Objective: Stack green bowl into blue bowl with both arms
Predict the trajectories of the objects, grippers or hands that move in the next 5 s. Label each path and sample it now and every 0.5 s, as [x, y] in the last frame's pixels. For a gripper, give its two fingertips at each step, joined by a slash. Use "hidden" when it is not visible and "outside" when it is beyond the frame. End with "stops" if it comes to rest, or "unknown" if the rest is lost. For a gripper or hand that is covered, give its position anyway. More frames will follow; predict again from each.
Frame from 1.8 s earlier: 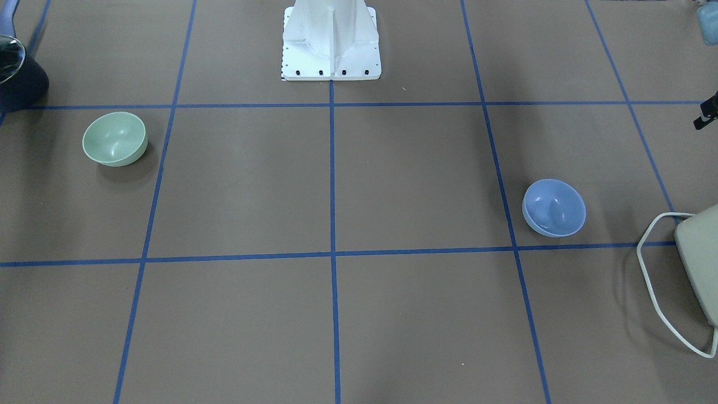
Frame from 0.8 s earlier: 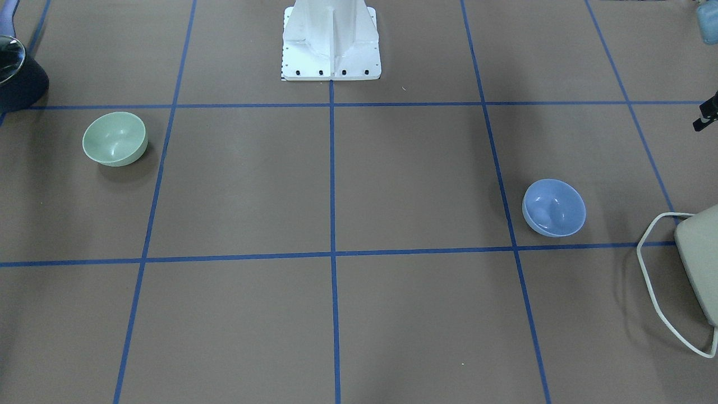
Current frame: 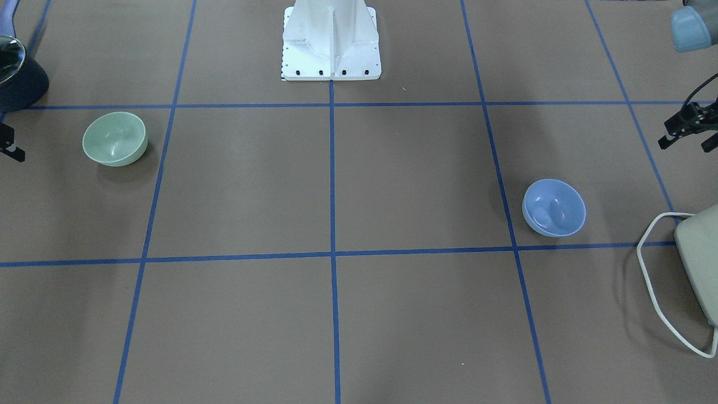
robot's left gripper: [704, 149]/[663, 146] [645, 155]/[609, 152] [629, 168]/[594, 165] [606, 178]/[570, 177] [602, 185]/[566, 183] [596, 194]/[562, 192] [594, 198]/[562, 196] [592, 200]/[565, 199] [586, 201]/[565, 201] [583, 203]/[566, 203] [575, 204]/[572, 204]
robot's right gripper: [22, 159]/outside [70, 159]/[24, 180] [92, 159]/[47, 182] [104, 159]/[62, 183] [87, 149]/[48, 171] [85, 145]/[46, 167] [93, 140]/[56, 161] [104, 135]/[70, 157] [109, 132]/[76, 155] [110, 135]/[77, 158] [115, 135]/[83, 157]

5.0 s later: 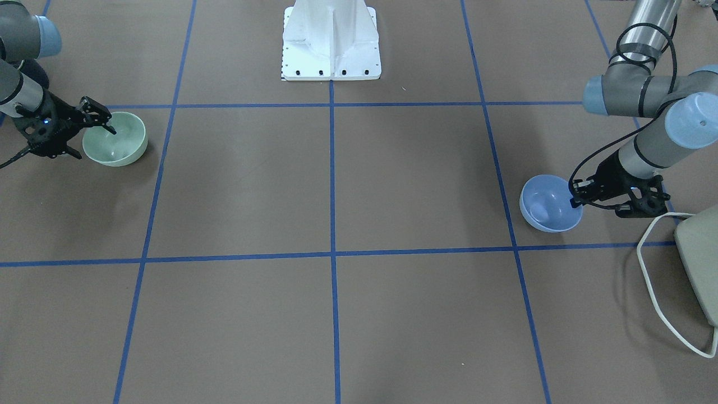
green bowl: [114, 139] [114, 139] [114, 139] [114, 139] [114, 138] [114, 137] [116, 139] [125, 141] [133, 144] [172, 147] [211, 151]
blue bowl: [551, 203] [546, 204] [541, 205] [528, 210] [513, 213] [497, 212] [480, 208] [448, 206] [416, 203] [391, 198] [366, 193]
robot's left gripper: [575, 204]/[572, 204] [574, 204]/[572, 204] [565, 204]/[563, 204] [551, 206]/[550, 206] [536, 208]/[535, 209] [521, 207]/[520, 208] [503, 203]/[501, 203] [472, 199]/[470, 199] [442, 193]/[440, 194] [416, 186]/[415, 187] [392, 179]/[390, 179]
robot's right gripper: [115, 134]/[83, 157] [113, 140]/[82, 160] [110, 144]/[87, 159] [103, 151]/[90, 159] [97, 154]/[90, 158] [94, 156]/[93, 157] [94, 156]/[92, 157] [96, 154]/[94, 156] [112, 163]/[110, 164] [147, 176]/[145, 177] [192, 176]/[190, 177]

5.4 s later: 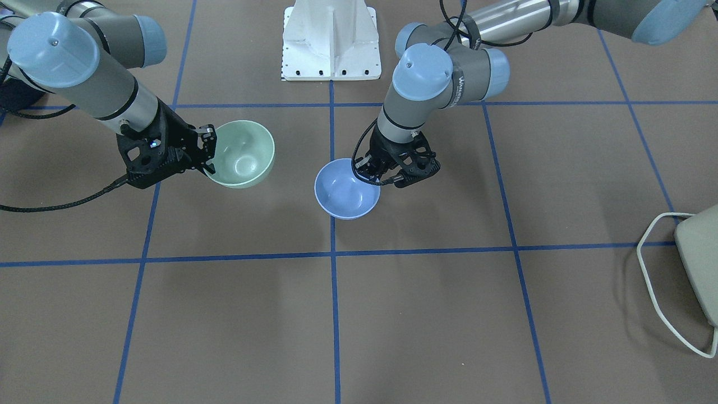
green bowl: [240, 154] [255, 152] [263, 150] [266, 150] [271, 152] [287, 159] [308, 168] [321, 172] [334, 176] stops
blue bowl: [347, 189] [340, 185] [334, 186] stops
robot's left gripper: [375, 178]/[373, 179] [366, 175]/[365, 176] [361, 176]/[360, 177] [360, 176]/[355, 177] [367, 173]/[346, 178] [384, 172]/[361, 175] [418, 172]/[393, 174] [441, 165]/[416, 165] stops
robot's right gripper: [212, 173]/[210, 174] [229, 171]/[226, 172] [236, 169]/[234, 170] [239, 169]/[237, 170] [242, 169]/[240, 170] [252, 176]/[250, 177] [282, 188]/[279, 189] [300, 196]/[298, 197] [307, 192]/[305, 193] stops

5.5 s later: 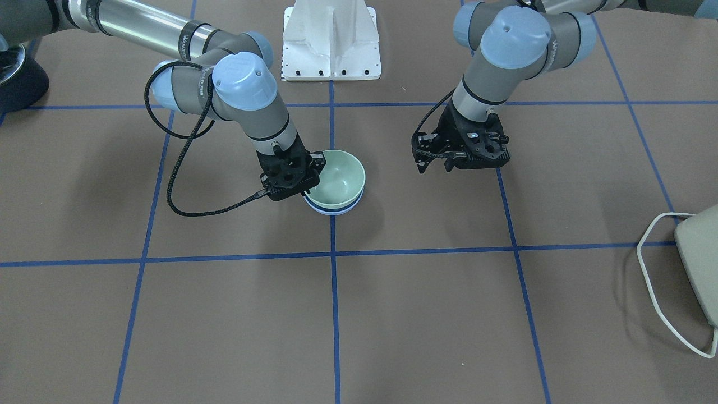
robot's left gripper: [446, 168]/[421, 169] [445, 168]/[421, 169] [445, 168]/[421, 169] [446, 168]/[421, 169] [446, 168]/[421, 169] [456, 167]/[430, 169] [490, 169]/[458, 167] [564, 167]/[522, 161] [644, 161]/[600, 155] [688, 152]/[643, 148] outside/[675, 140]
robot's right gripper: [308, 195]/[306, 196] [308, 196]/[306, 197] [309, 195]/[306, 196] [314, 193]/[300, 198] [324, 186]/[285, 201] [306, 186]/[266, 201] [273, 188]/[230, 203] [244, 198]/[197, 212] [192, 204]/[145, 217] [89, 200]/[41, 211] outside

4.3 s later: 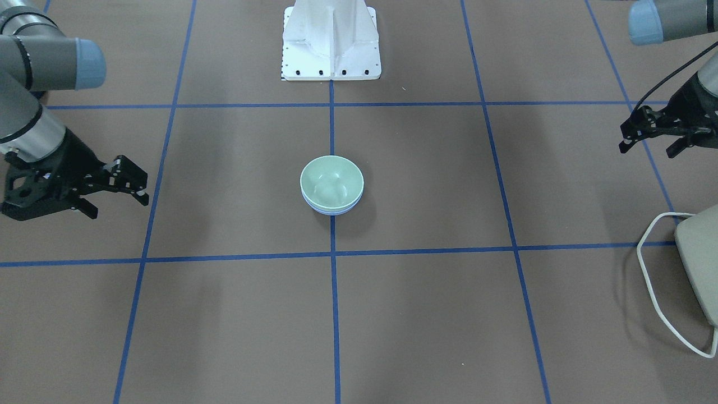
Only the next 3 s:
robot's left gripper: [668, 155]/[623, 150] [710, 149]/[666, 144] outside/[681, 139] outside/[688, 128] outside/[691, 126] outside/[699, 125] outside/[701, 124]
robot's right gripper: [145, 204]/[98, 216] [13, 195]/outside outside outside outside outside outside

